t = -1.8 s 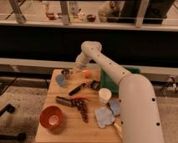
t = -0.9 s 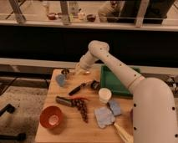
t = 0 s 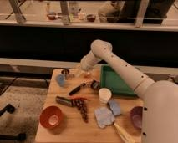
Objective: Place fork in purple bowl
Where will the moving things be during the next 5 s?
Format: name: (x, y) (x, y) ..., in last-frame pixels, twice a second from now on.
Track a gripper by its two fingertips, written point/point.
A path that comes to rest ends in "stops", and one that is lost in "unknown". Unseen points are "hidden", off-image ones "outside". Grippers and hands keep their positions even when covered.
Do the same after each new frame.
metal fork: (79, 75) (80, 76) (83, 77) (87, 79) (91, 81) (94, 83) (98, 85) (104, 88) (109, 91) (114, 94) (118, 97)
robot's right gripper: (77, 77)/(76, 74) (78, 78)/(77, 75) (81, 79)/(80, 76) (86, 81)/(85, 78) (90, 84)/(88, 81) (92, 86)/(91, 82) (96, 87)/(95, 84) (101, 90)/(100, 86) (107, 92)/(106, 89) (112, 95)/(111, 92) (116, 98)/(116, 94)

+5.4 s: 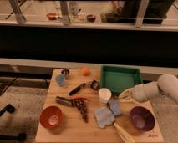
metal fork: (122, 99) (127, 102) (132, 105) (135, 109) (136, 112) (136, 113) (136, 114) (136, 114) (136, 115) stops
robot's right gripper: (120, 101)/(120, 97) (125, 104)/(125, 100) (130, 107)/(129, 103) (133, 110)/(133, 107) (135, 114)/(135, 110) (135, 115)/(135, 112) (134, 116)/(134, 112) (135, 116)/(135, 112) (136, 116)/(136, 112) (137, 121)/(136, 107) (137, 124)/(137, 104)

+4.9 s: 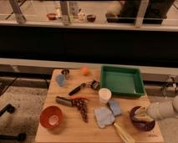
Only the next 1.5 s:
robot's right gripper: (137, 124)/(137, 104) (137, 124)/(136, 104) (139, 123)/(138, 102) (141, 122)/(141, 101)

